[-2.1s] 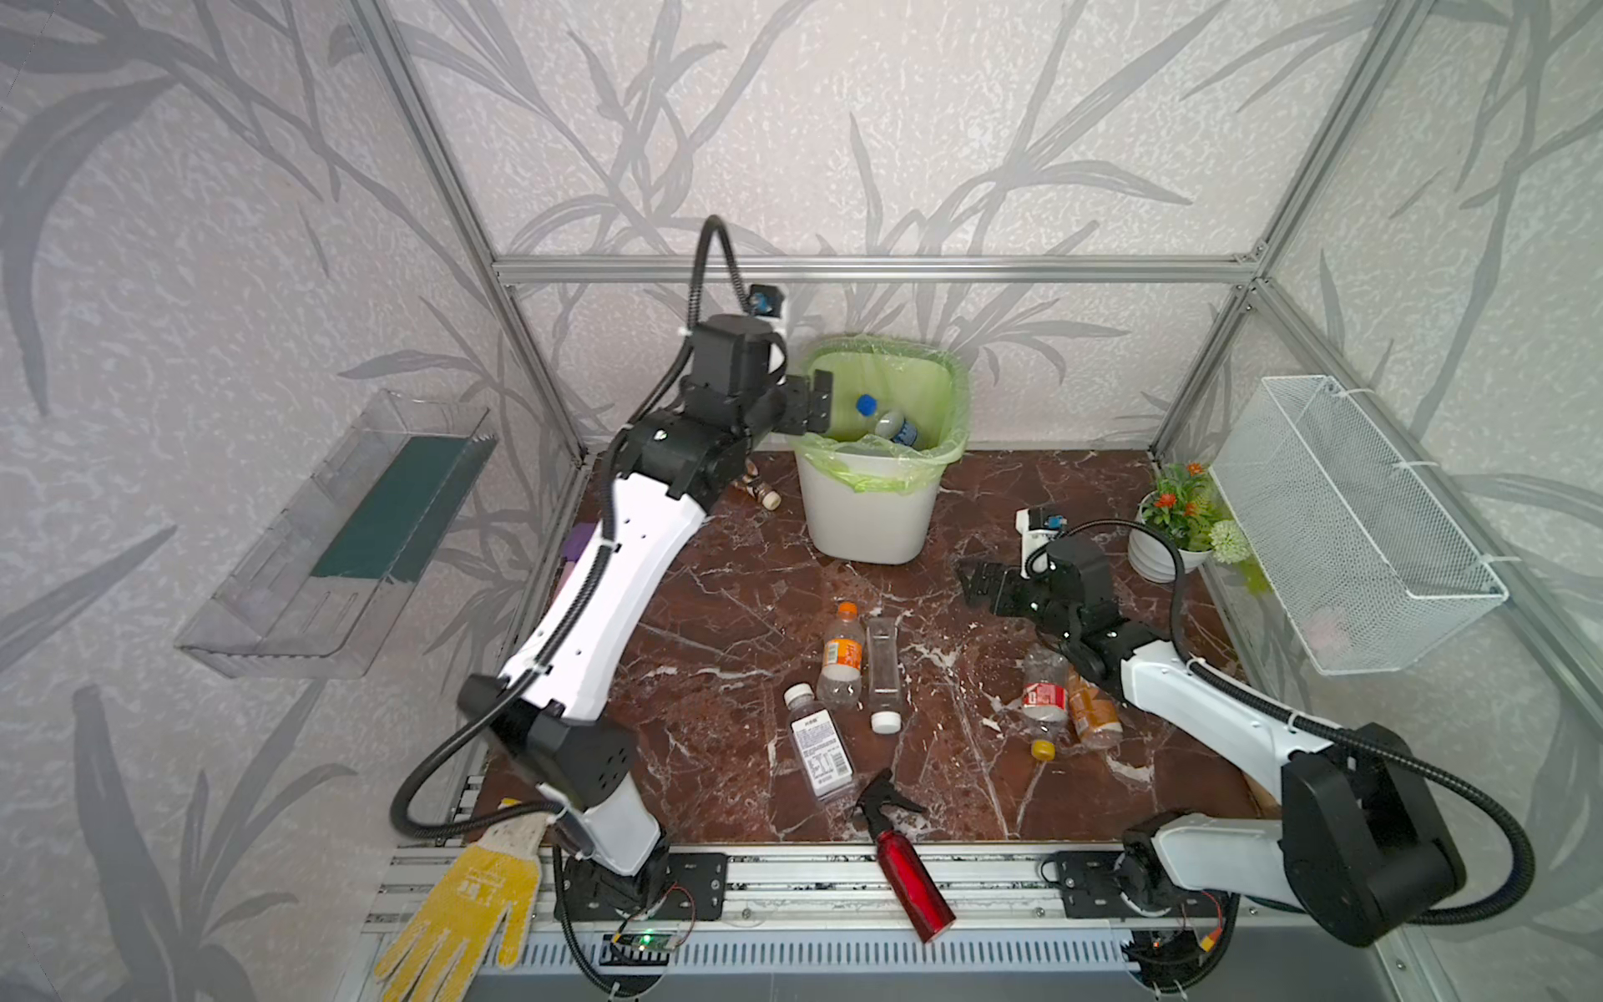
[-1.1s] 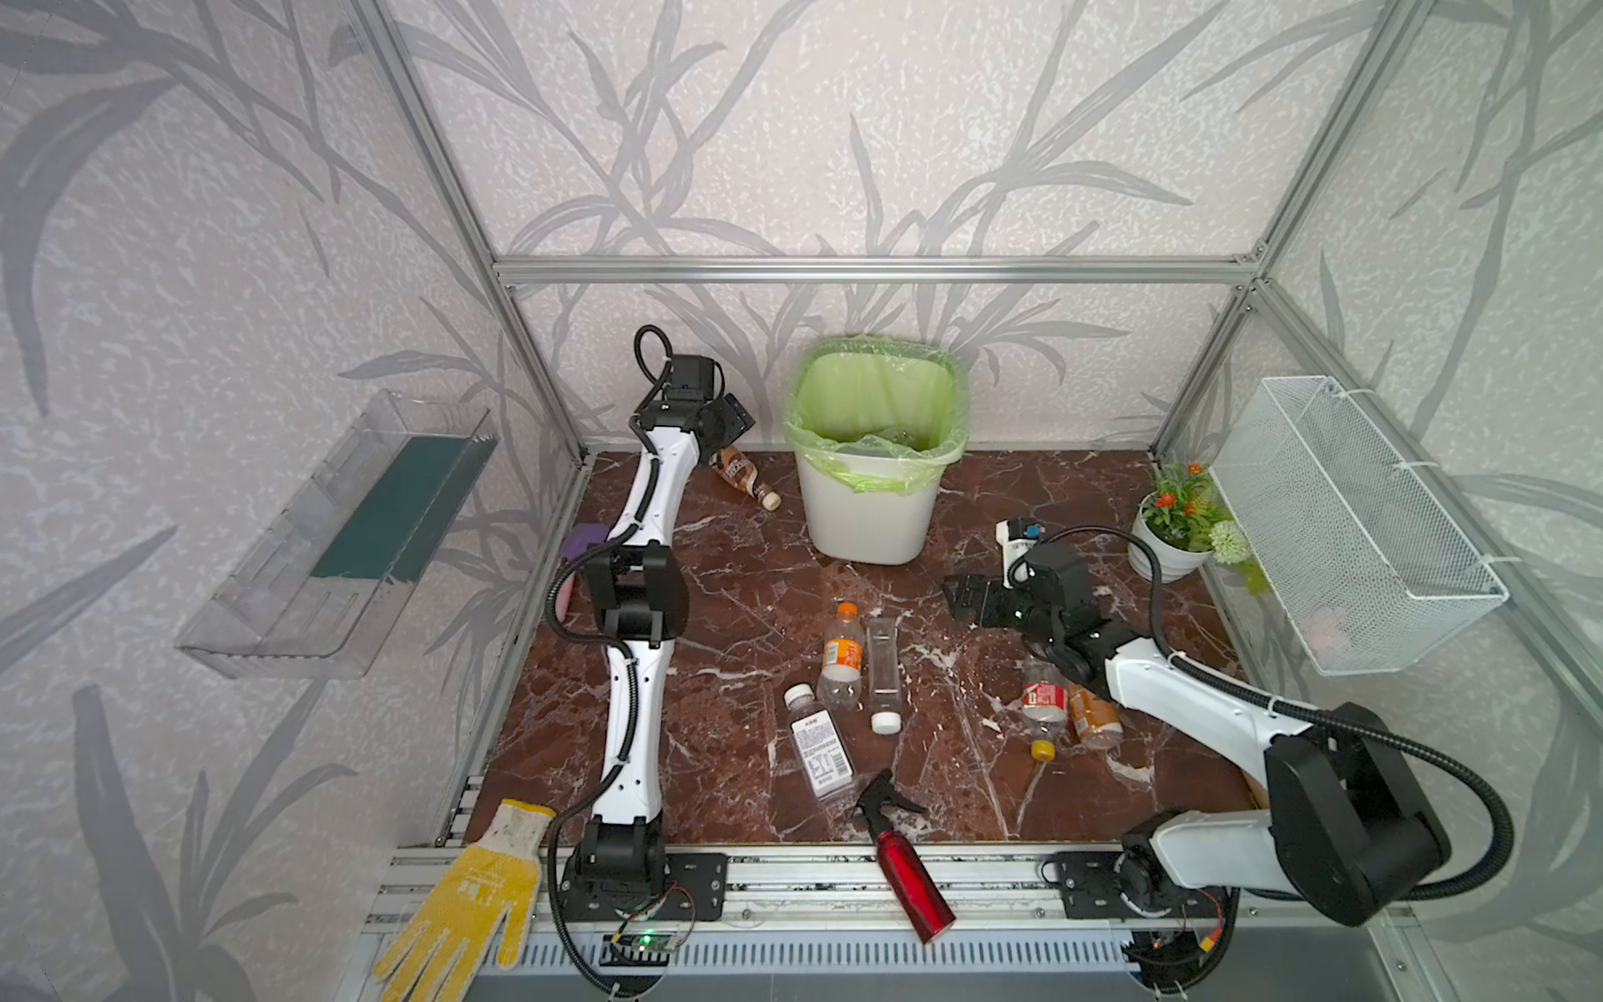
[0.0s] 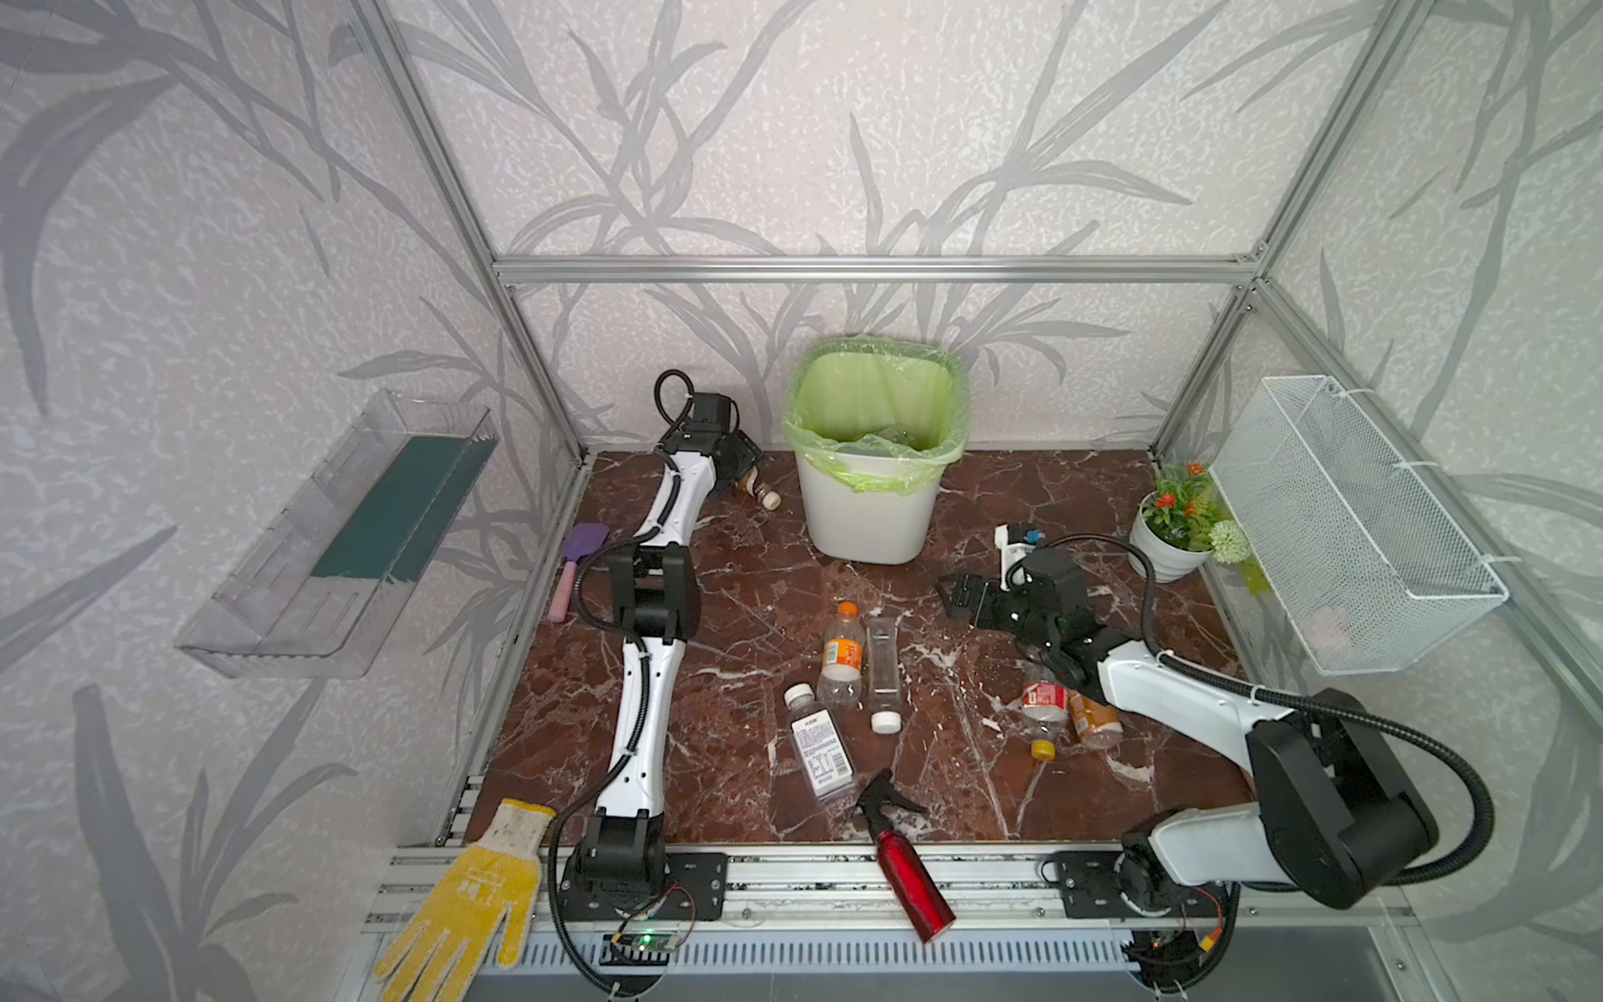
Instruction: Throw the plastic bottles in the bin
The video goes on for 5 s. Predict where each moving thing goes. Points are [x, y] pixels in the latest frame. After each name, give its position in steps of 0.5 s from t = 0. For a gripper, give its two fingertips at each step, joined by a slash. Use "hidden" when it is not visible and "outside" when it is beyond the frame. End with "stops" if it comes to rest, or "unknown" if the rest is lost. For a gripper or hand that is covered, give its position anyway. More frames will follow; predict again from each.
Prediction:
brown coffee bottle: [744, 473] [739, 476] [726, 493] [714, 511] [779, 406] [885, 426] hidden hidden hidden hidden hidden
slim clear bottle with white cap: [884, 671] [884, 671] [884, 671] [884, 671] [884, 671] [884, 671] [884, 671] [887, 671] [890, 671] [903, 666] [933, 644]
left gripper: [761, 456]/[734, 486] [749, 463]/[726, 486] [738, 485]/[715, 504] [726, 506]/[704, 521] [804, 403]/[779, 451] [786, 400]/[777, 457] [676, 466]/[689, 510] [659, 496]/[677, 536] [670, 514]/[687, 554] stops
right gripper: [939, 581]/[949, 616] [937, 581]/[947, 616] [936, 581]/[946, 616] [934, 581]/[944, 616] [930, 585]/[940, 620] [925, 590]/[937, 625] [920, 599]/[933, 634] [903, 619]/[921, 652] [882, 642]/[907, 671] [885, 651]/[917, 669] [915, 635]/[950, 646]

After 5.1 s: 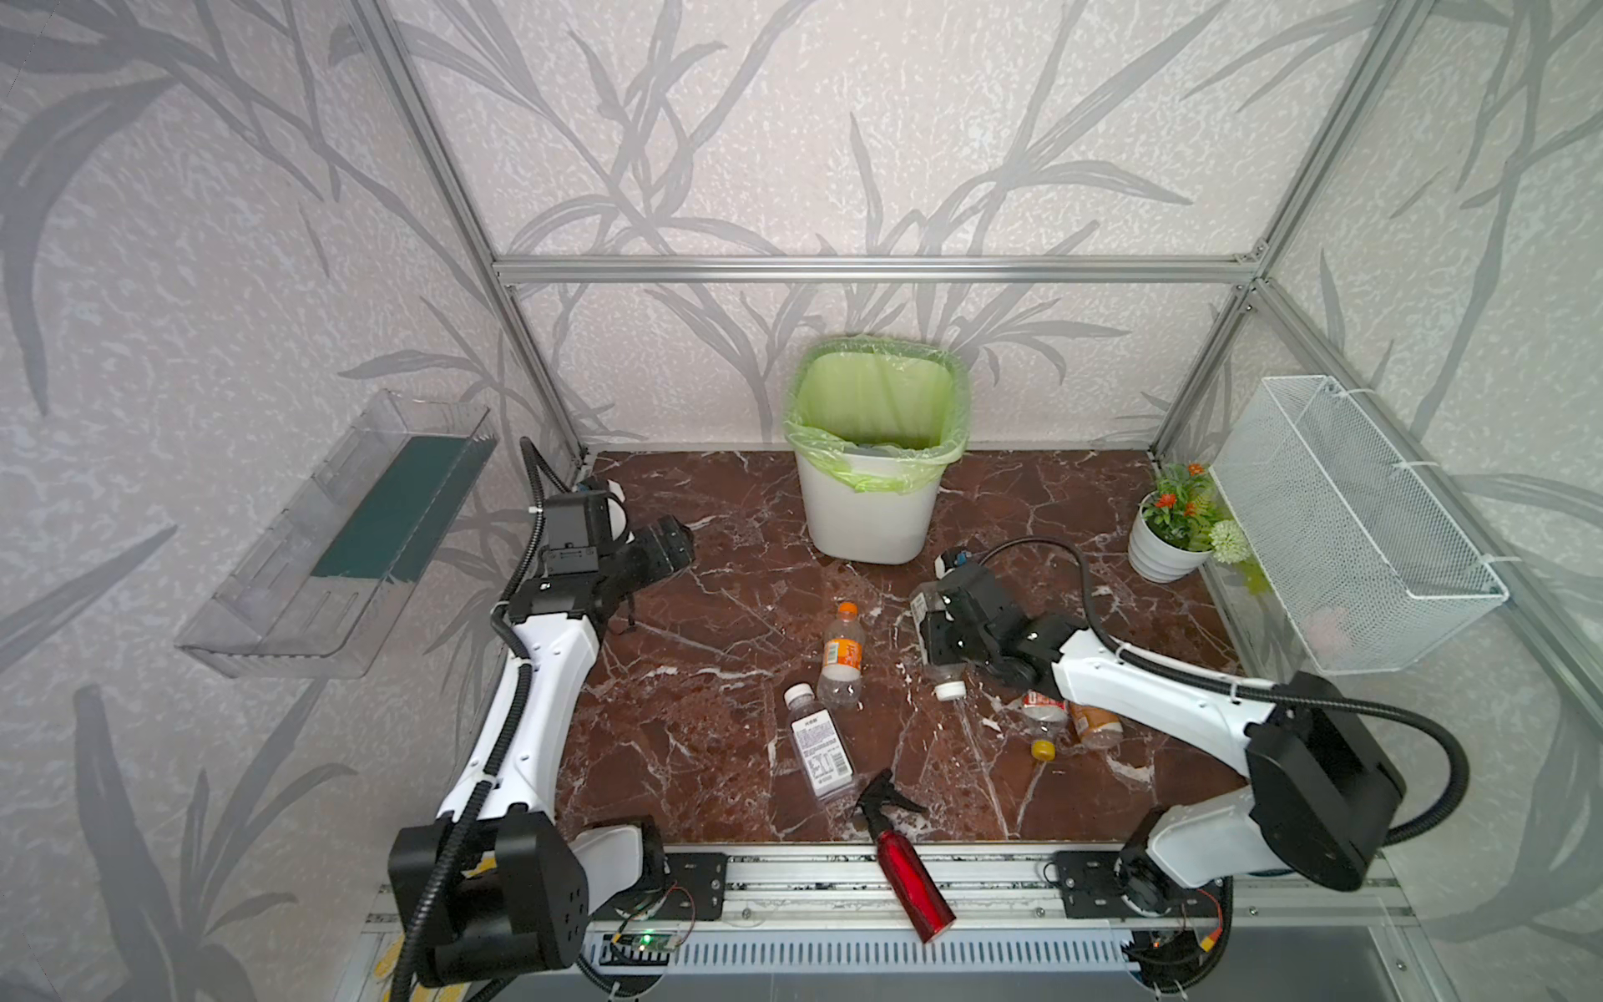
slim clear bottle with white cap: [939, 639] [1012, 591] [1070, 511] [872, 403] [869, 426] stops
bottle with orange cap and label: [842, 654] [842, 654] [842, 654] [842, 654] [842, 654] [842, 654] [843, 655] [844, 648] [846, 634] [817, 587] [797, 363]
left gripper: [679, 521]/[694, 561] [681, 519]/[694, 559] [684, 514]/[694, 556] [701, 516]/[701, 561] [776, 559]/[774, 604] [844, 602]/[838, 647] [872, 632]/[840, 656] [869, 648]/[825, 643] [871, 633]/[828, 628] [839, 602]/[802, 590] [826, 381]/[805, 422]
right gripper: [922, 631]/[957, 641] [994, 581]/[1012, 634] [1052, 509]/[1054, 579] [939, 368]/[954, 426] [1039, 468]/[1037, 516] [1032, 513]/[1030, 557] [1031, 531]/[1028, 574] [1031, 530]/[1029, 573] [1026, 540]/[1024, 581] stops

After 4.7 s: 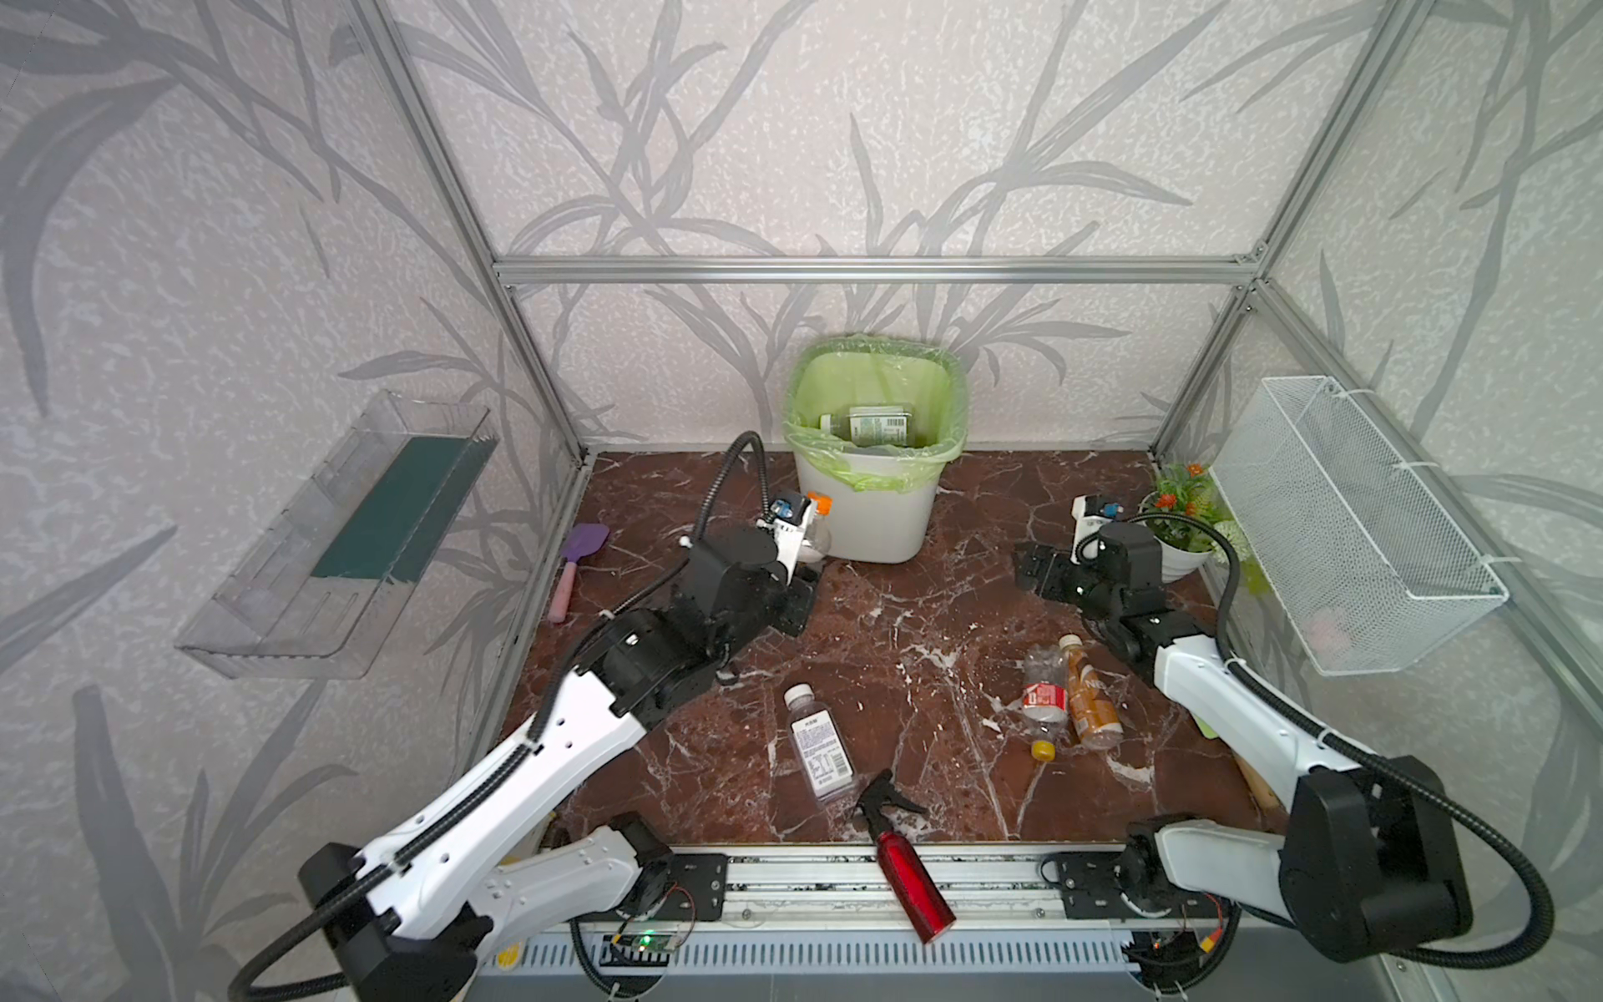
bottle with orange cap and label: [797, 559] [816, 324] [893, 429] stops
square bottle with white label: [817, 744] [817, 744] [817, 744] [817, 744] [817, 744] [817, 744] [818, 744] [815, 738] [800, 702] [787, 660] [789, 659]
left gripper: [817, 586]/[784, 569] [830, 333]/[813, 393] [817, 441]/[809, 497] [748, 585]/[759, 628] [785, 641]/[793, 678] [825, 680]/[801, 714] [846, 711]/[777, 735] [840, 706]/[777, 727] [822, 675]/[766, 688] [814, 646]/[753, 654] [815, 660]/[755, 670]
right gripper: [1017, 546]/[1017, 584] [1014, 544]/[1014, 581] [1009, 545]/[1009, 583] [987, 555]/[989, 594] [980, 564]/[985, 603] stops

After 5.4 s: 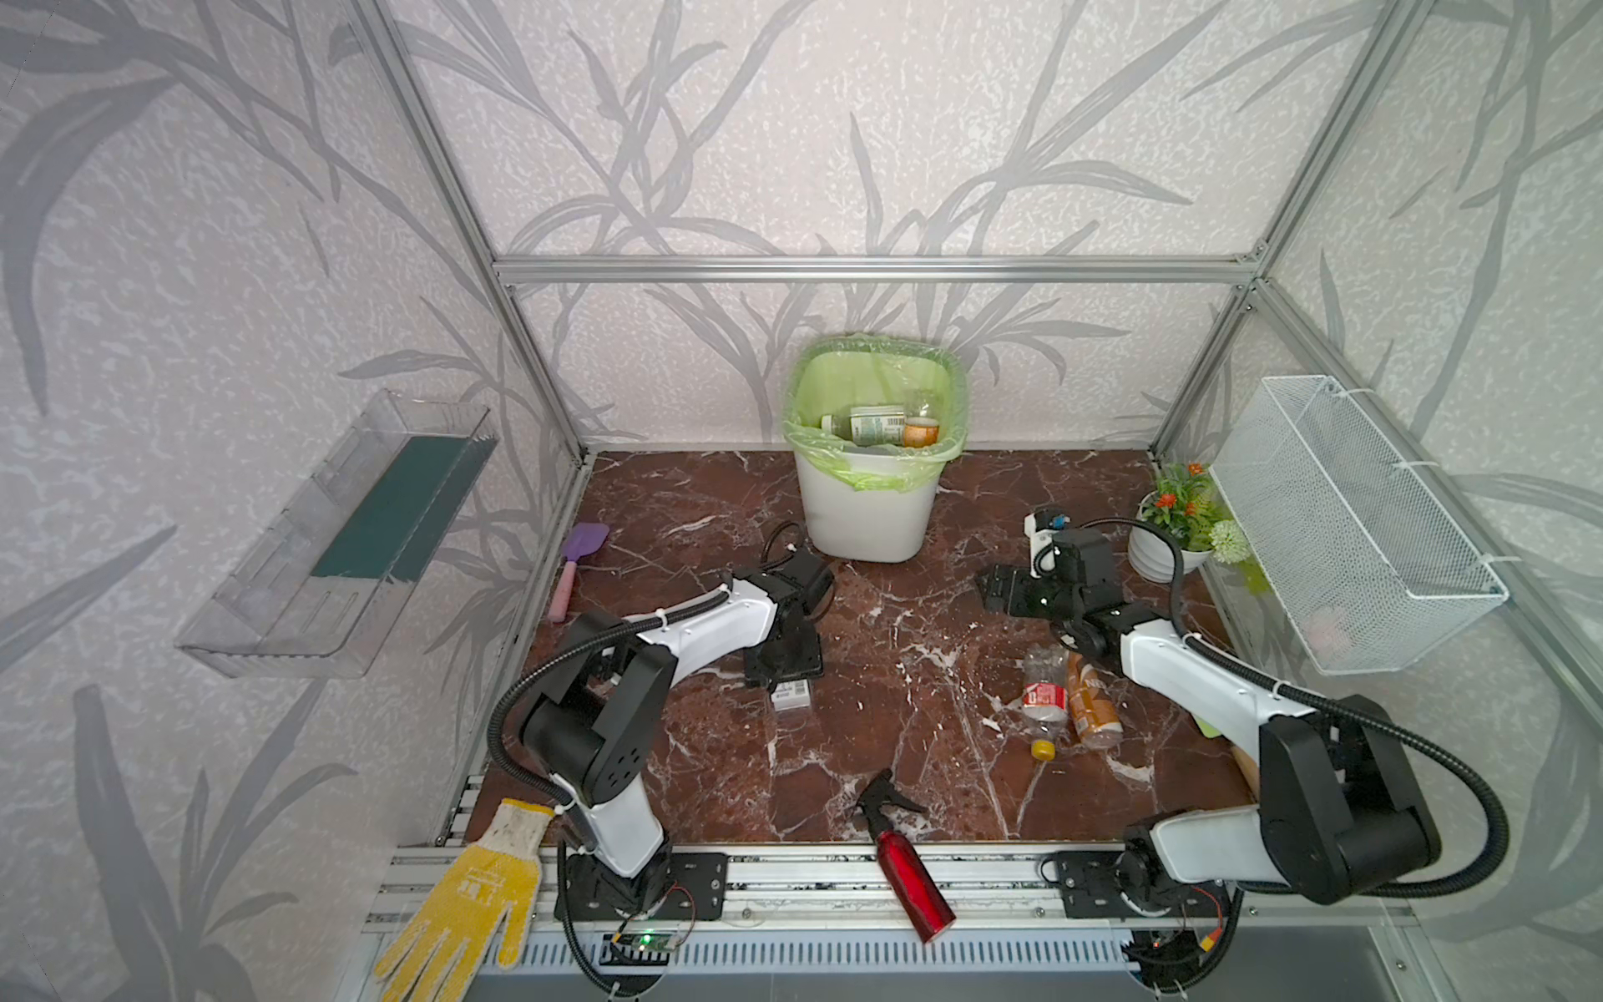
square bottle with white label: [789, 659] [772, 646] [739, 443] [858, 339] [848, 391] [840, 405] [832, 418] stops
red-label bottle with yellow cap: [1045, 701] [1045, 701] [1045, 701] [1045, 701] [1043, 701] [1041, 700] [1039, 699] [1023, 697] [1011, 676] [1017, 611] [1059, 530]
left gripper: [817, 666]/[761, 676] [797, 649]/[751, 659] [774, 468]/[756, 531] [866, 349]/[859, 410] [826, 425]/[824, 482] [800, 472]/[801, 524] [774, 518]/[779, 566] stops
right gripper: [977, 571]/[982, 609] [979, 571]/[984, 609] [977, 569]/[982, 606] [971, 568]/[977, 605] [986, 595]/[990, 634] [1000, 632]/[1003, 673] [1014, 669]/[1017, 711] [998, 669]/[1011, 709] [990, 649]/[1007, 689] [995, 594]/[1009, 640] [1031, 525]/[1035, 589]

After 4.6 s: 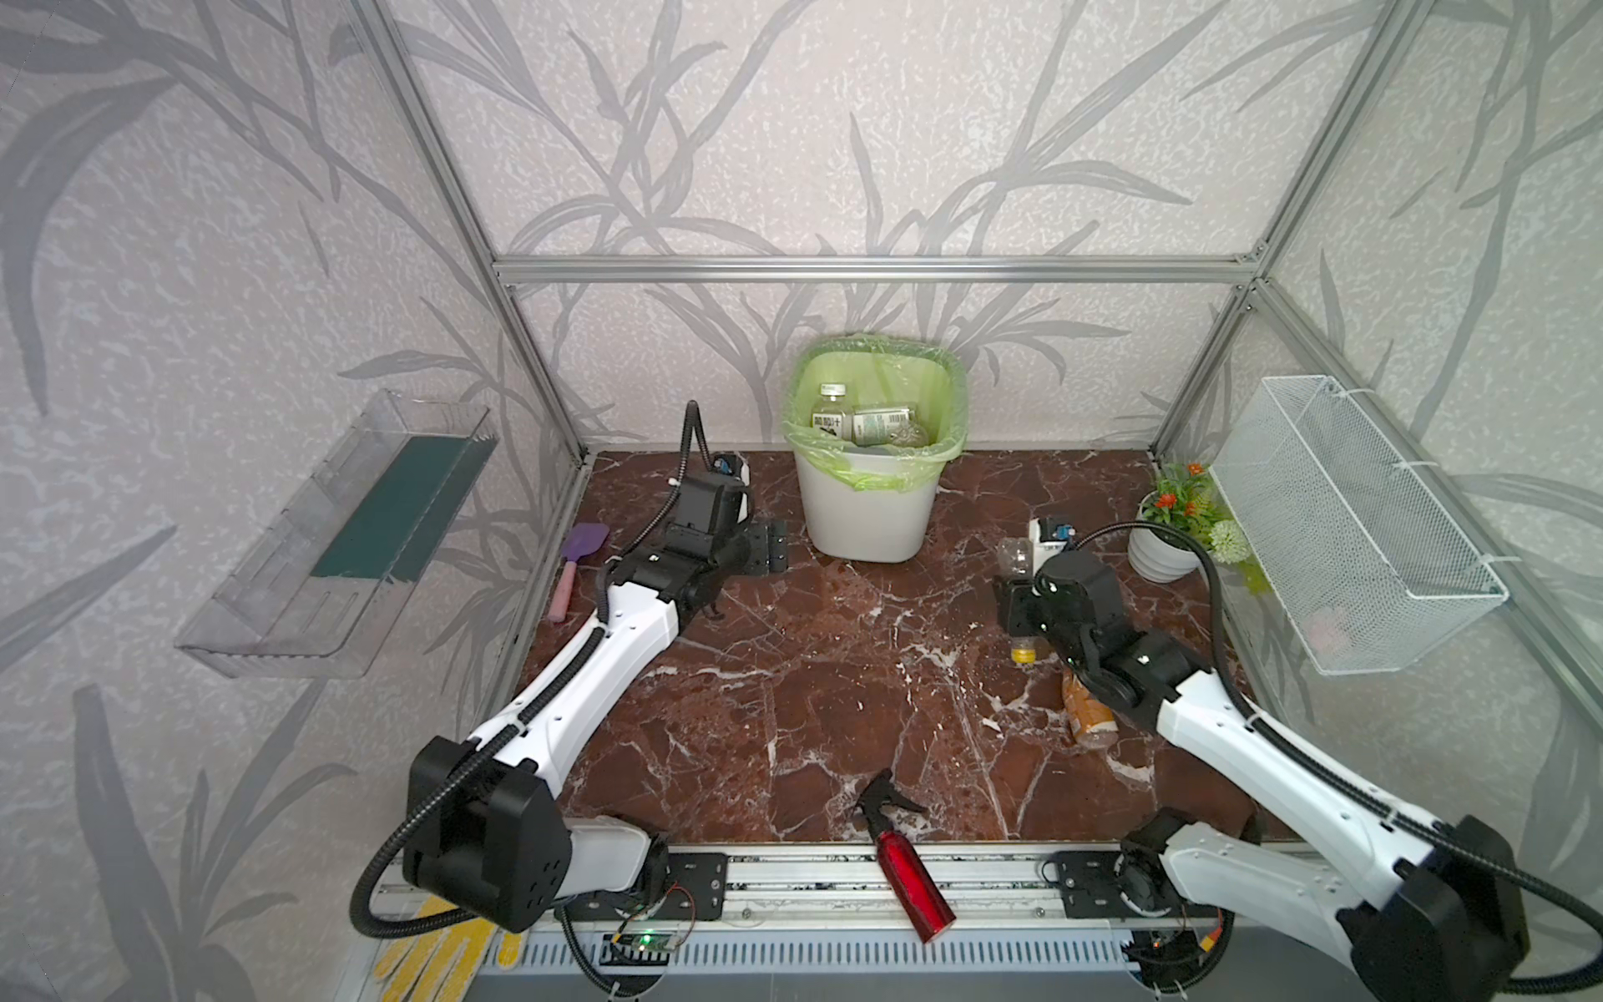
red-label bottle with yellow cap: [1019, 596] [1070, 514] [1002, 271] hidden hidden hidden hidden hidden hidden hidden hidden
brown coffee bottle: [1087, 694] [1087, 694] [1082, 694] [1082, 694] [1082, 694] [1082, 694] [1079, 694] [1075, 694] [1073, 684] [1075, 637] [1078, 590]
right gripper: [997, 581]/[1009, 629] [1039, 511]/[1042, 579] [959, 266]/[977, 333] [1027, 358]/[1045, 428] [1063, 493]/[1068, 549] [1064, 612]/[1062, 655] [1059, 643]/[1058, 685] [1059, 659]/[1060, 700] [1059, 665]/[1063, 706] [1059, 634]/[1065, 679] [1059, 604]/[1068, 652]

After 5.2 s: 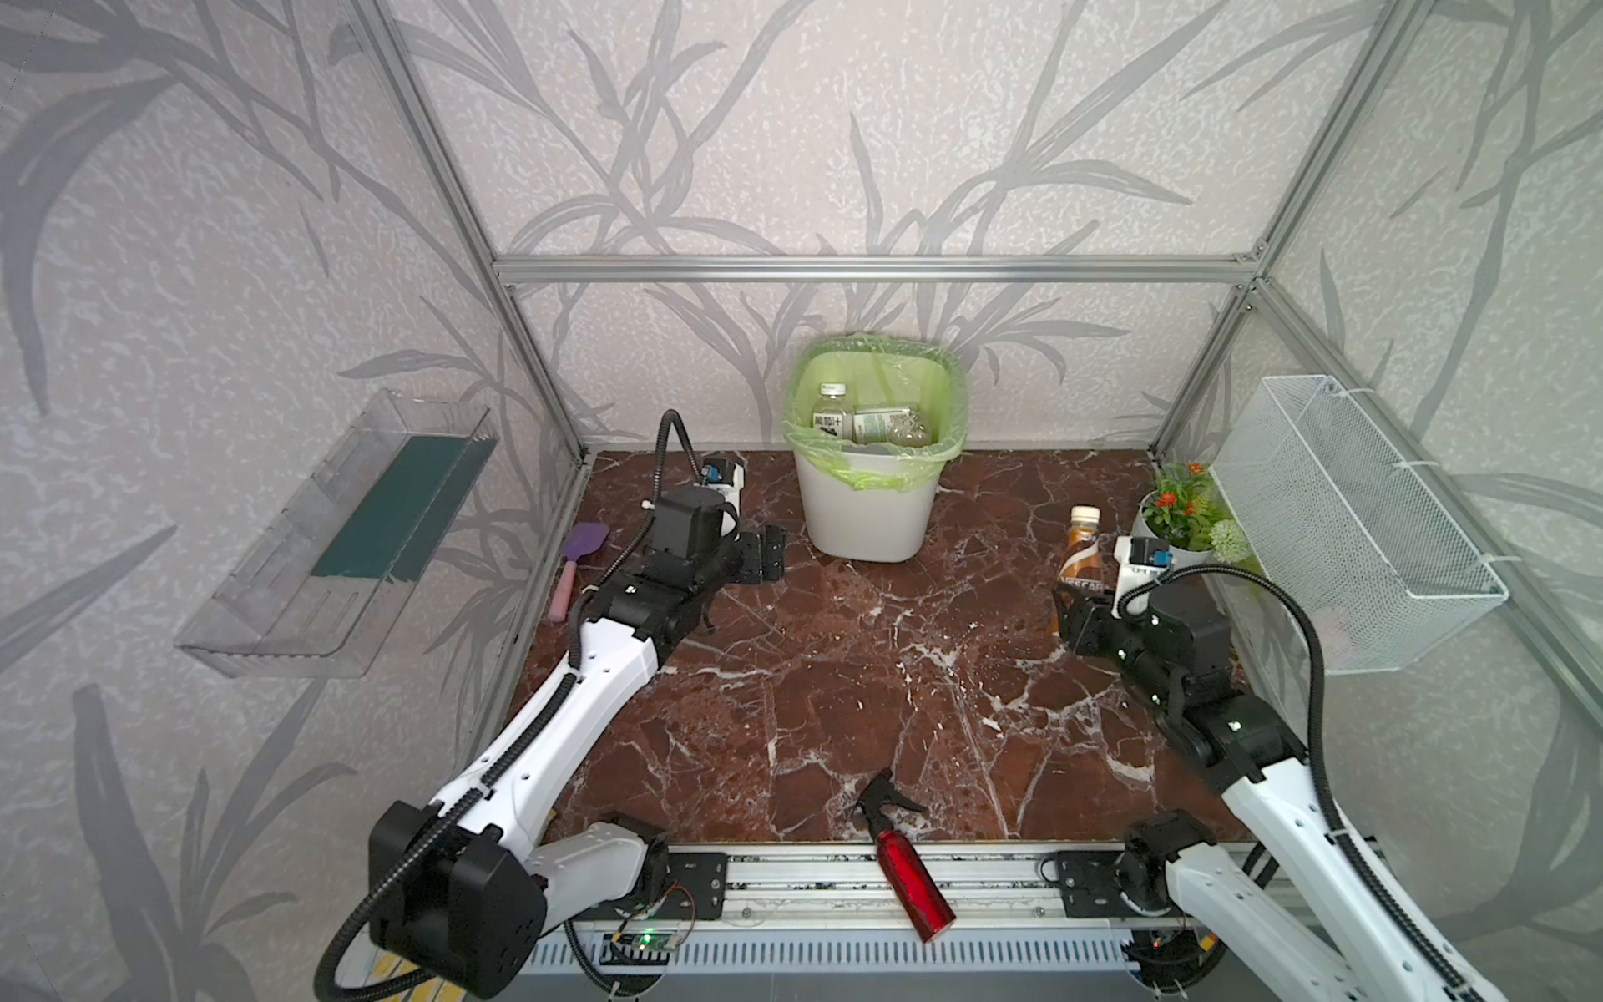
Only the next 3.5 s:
brown coffee bottle: [1079, 571] [958, 481] [856, 412] [844, 421] stops
left gripper: [784, 526]/[781, 579] [766, 522]/[766, 576] [754, 518]/[756, 571] [741, 533]/[748, 578] [703, 563]/[715, 598] [686, 576]/[696, 610] stops
right gripper: [1059, 591]/[1070, 641] [1007, 462]/[1021, 519] [991, 368]/[1008, 435] [1047, 487]/[1052, 545] [1049, 567]/[1045, 605] [1043, 589]/[1039, 620] stops

